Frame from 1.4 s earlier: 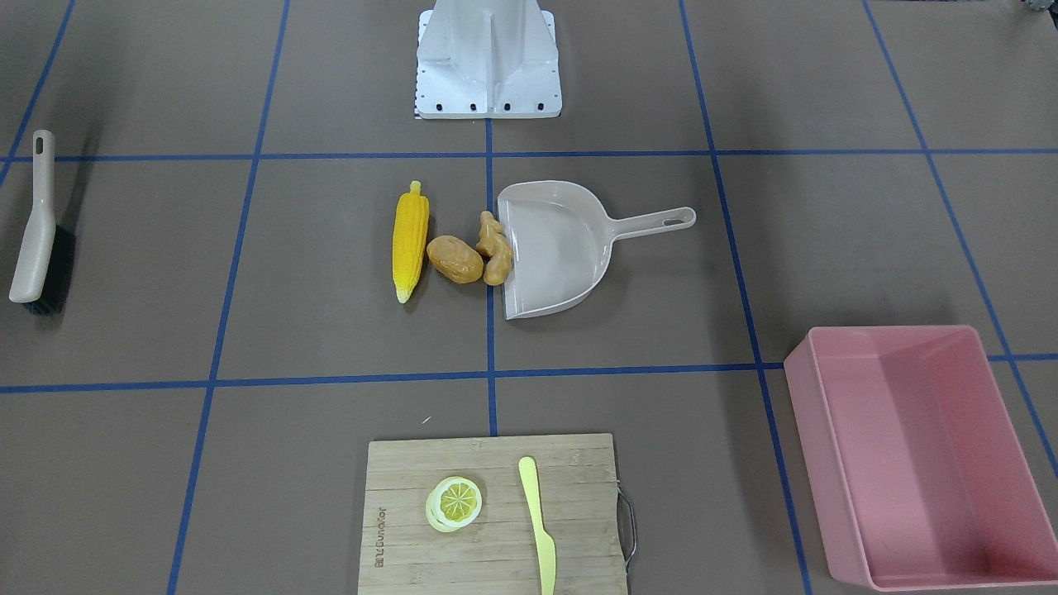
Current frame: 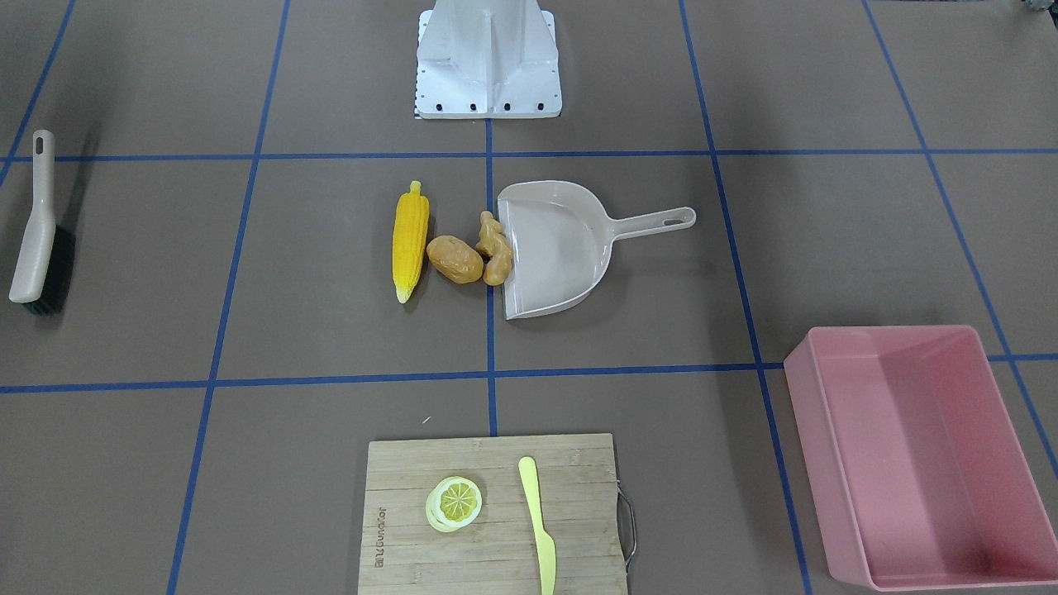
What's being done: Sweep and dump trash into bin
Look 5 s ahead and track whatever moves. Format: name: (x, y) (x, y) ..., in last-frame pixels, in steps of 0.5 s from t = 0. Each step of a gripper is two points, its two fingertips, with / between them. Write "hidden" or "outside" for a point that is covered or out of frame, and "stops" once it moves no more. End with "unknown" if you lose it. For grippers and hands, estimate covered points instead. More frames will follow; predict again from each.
white brush with black bristles: (41, 236) (41, 236) (41, 236) (41, 236) (41, 236) (41, 236) (43, 235) (46, 233) (76, 231) (116, 227) (199, 221)
robot's left gripper: outside outside/(1043, 181) (971, 262)/(906, 227) (851, 272)/(797, 220) (751, 257)/(713, 198) (709, 253)/(684, 194) (657, 239)/(642, 182) (666, 243)/(654, 190) (673, 259)/(654, 209) (640, 250)/(623, 203) (636, 252)/(620, 204)
robot's right gripper: outside outside outside (1, 165)/outside (46, 181)/outside (72, 178)/(17, 183) (83, 177)/(32, 182) (75, 177)/(55, 180) (80, 170)/(64, 172) (130, 167)/(113, 170) (230, 175)/(213, 177)

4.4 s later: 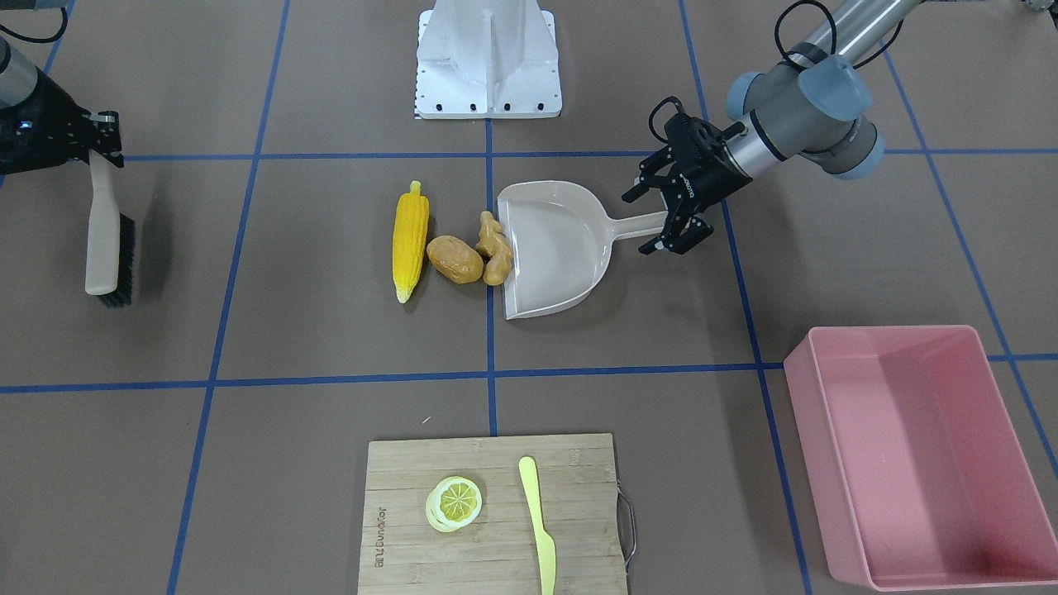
white brush with black bristles: (107, 228) (190, 222) (273, 215) (349, 211) (377, 215) (404, 220) (424, 218) (445, 217) (475, 218) (490, 217) (505, 215)
yellow corn cob: (410, 241) (410, 241) (410, 241) (411, 241) (421, 241) (432, 241) (453, 242) (474, 243) (500, 245) (514, 246) (528, 248)
brown potato: (455, 259) (455, 259) (455, 259) (455, 259) (459, 259) (465, 259) (479, 268) (496, 276) (526, 279) (542, 278) (557, 276)
tan ginger root: (494, 248) (494, 248) (494, 248) (494, 248) (495, 248) (497, 248) (506, 244) (517, 241) (541, 240) (554, 236) (566, 233)
robot's left gripper: (642, 252)/(625, 205) (636, 251)/(620, 204) (628, 255)/(612, 208) (623, 254)/(608, 207) (621, 252)/(607, 205) stops
robot's right gripper: (123, 165)/(106, 168) (219, 176)/(201, 178) (313, 158)/(297, 159) (360, 148)/(344, 149) (385, 156)/(369, 156) (421, 160)/(405, 160) (443, 159)/(428, 158) (462, 159)/(447, 159) (492, 161)/(476, 161) (516, 156)/(500, 156) (520, 155)/(504, 155)

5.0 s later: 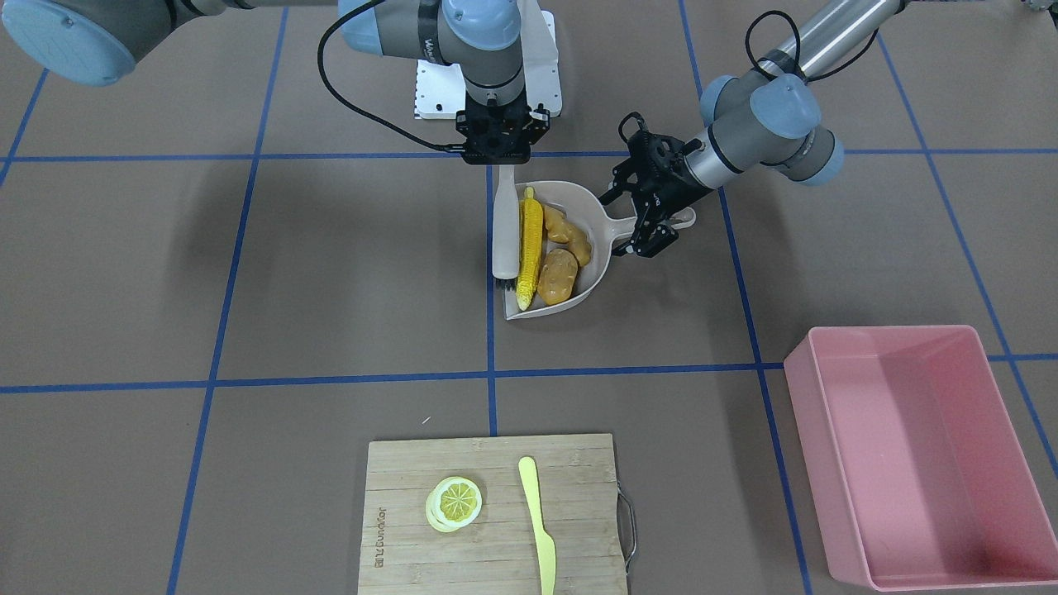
white brush with black bristles: (506, 215) (482, 216) (458, 218) (353, 228) (214, 243) (109, 254) (66, 258) (64, 255) (66, 253) (68, 251) (70, 245)
white dustpan: (565, 246) (565, 246) (565, 246) (565, 246) (565, 246) (563, 246) (557, 247) (558, 256) (569, 277) (593, 303) (725, 367)
yellow corn cob: (529, 248) (530, 248) (532, 248) (532, 248) (532, 248) (531, 249) (528, 252) (533, 262) (546, 283) (574, 310) (721, 381)
brown potato: (557, 276) (561, 275) (566, 273) (567, 273) (567, 273) (567, 272) (566, 272) (574, 280) (595, 298) (627, 319) (759, 367)
tan ginger root: (567, 233) (569, 232) (571, 232) (572, 231) (572, 231) (570, 231) (566, 230) (567, 236) (576, 253) (595, 274) (703, 331)
robot's left gripper: (614, 253)/(600, 206) (614, 254)/(600, 207) (614, 254)/(600, 207) (614, 254)/(600, 207) (614, 254)/(600, 207) (614, 255)/(600, 210) (606, 249)/(598, 221) (604, 245)/(598, 229) (602, 244)/(595, 227) (650, 284)/(635, 267) (732, 326)/(709, 314)
robot's right gripper: (520, 155)/(504, 155) (519, 151)/(503, 152) (485, 155)/(469, 155) (398, 153)/(381, 154) (255, 170)/(237, 169) (143, 190)/(125, 189) (105, 198)/(89, 198) (104, 194)/(89, 194) (103, 191)/(88, 192) (101, 192)/(86, 193) (108, 191)/(76, 193)

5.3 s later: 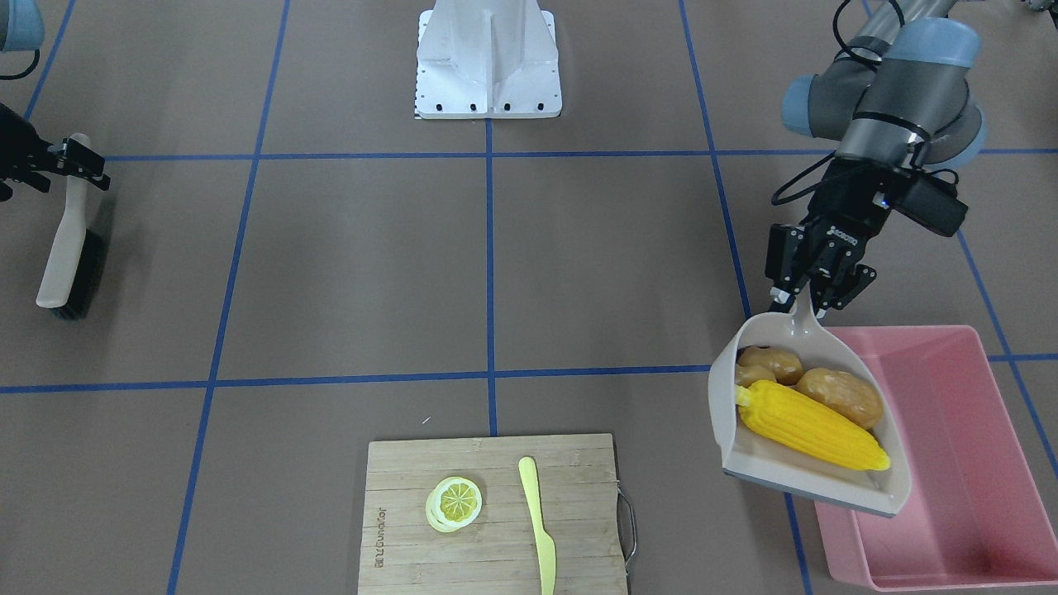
white dustpan: (807, 407) (854, 373) (891, 345) (904, 331) (917, 318) (836, 306) (753, 294) (674, 281) (622, 249) (576, 221) (584, 234)
yellow corn cob: (812, 425) (873, 406) (918, 402) (919, 437) (921, 472) stops
brown potato: (840, 397) (884, 371) (922, 368) (943, 423) (963, 478) stops
tan ginger root: (769, 367) (838, 355) (886, 357) (878, 391) (870, 426) (861, 425) (851, 423) stops
robot's left gripper: (792, 335)/(772, 327) (881, 315)/(870, 311) (885, 277)/(885, 278) (911, 261)/(917, 266) (904, 248)/(908, 251) (893, 241)/(886, 232) (830, 243)/(812, 223) (740, 245)/(720, 224) (699, 249)/(685, 228) (643, 222)/(636, 203) (634, 240)/(631, 222)
robot's right gripper: (111, 187)/(57, 190) (55, 184)/(1, 182) outside outside outside outside outside stops

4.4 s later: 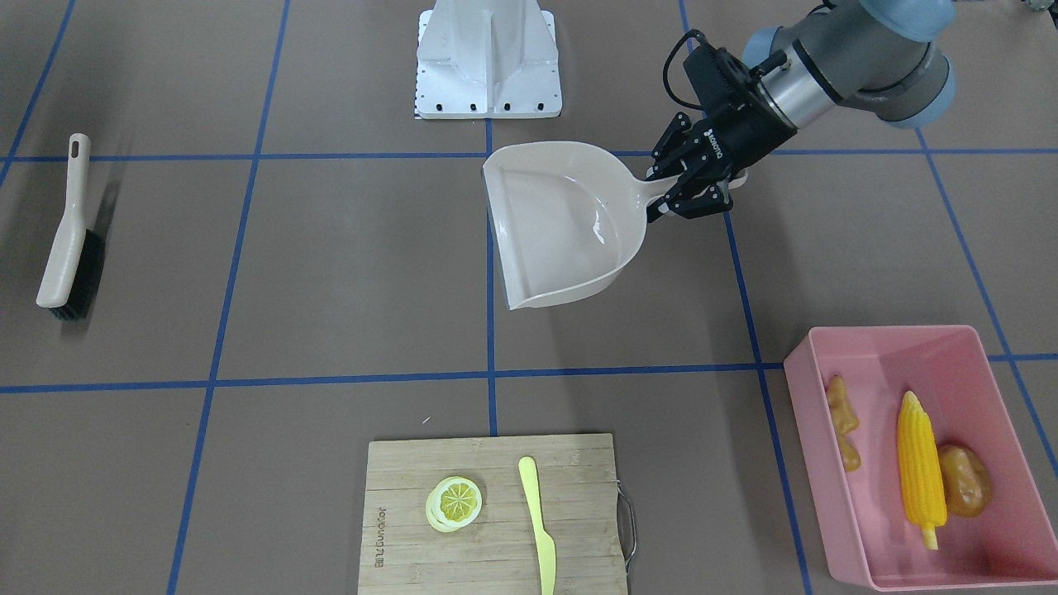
white dustpan: (575, 220) (583, 232) (589, 242) (590, 244) (584, 238) (574, 227) (576, 231) (576, 236) (574, 241) stops
robot's left gripper: (645, 222)/(638, 202) (634, 239)/(631, 221) (646, 245)/(643, 227) (645, 248)/(642, 230) (637, 245)/(635, 228) (624, 235)/(624, 217) (623, 240)/(622, 223) (623, 248)/(622, 230) (622, 252)/(621, 234) (618, 253)/(617, 234) (622, 264)/(619, 215)

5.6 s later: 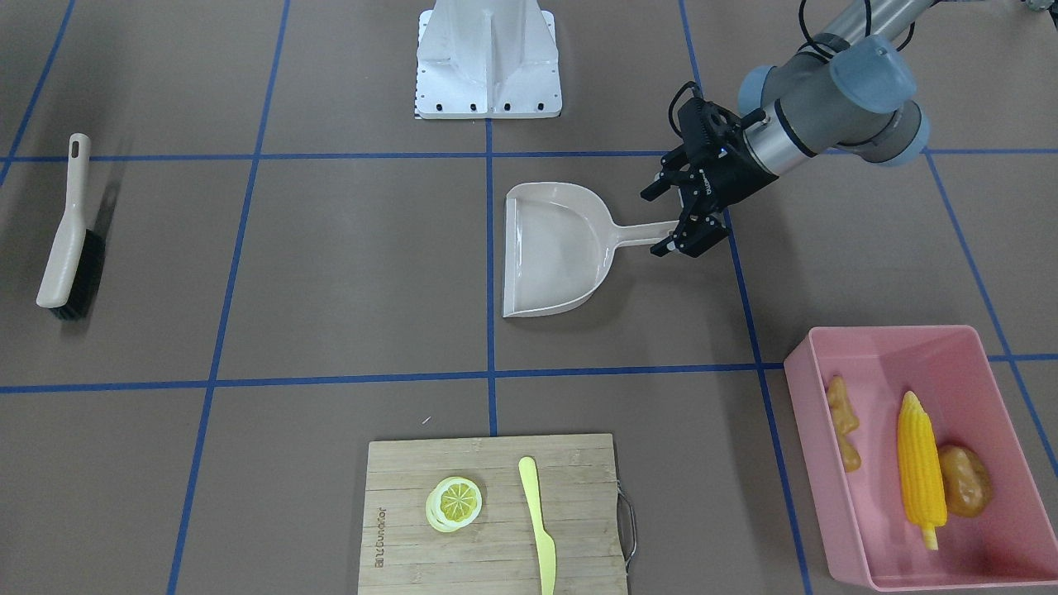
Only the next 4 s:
robot's left gripper: (653, 253)/(643, 203) (751, 327)/(711, 276) (878, 349)/(810, 306) (1022, 298)/(949, 261) outside/(1022, 224) outside/(1036, 213) outside/(1048, 209) outside outside

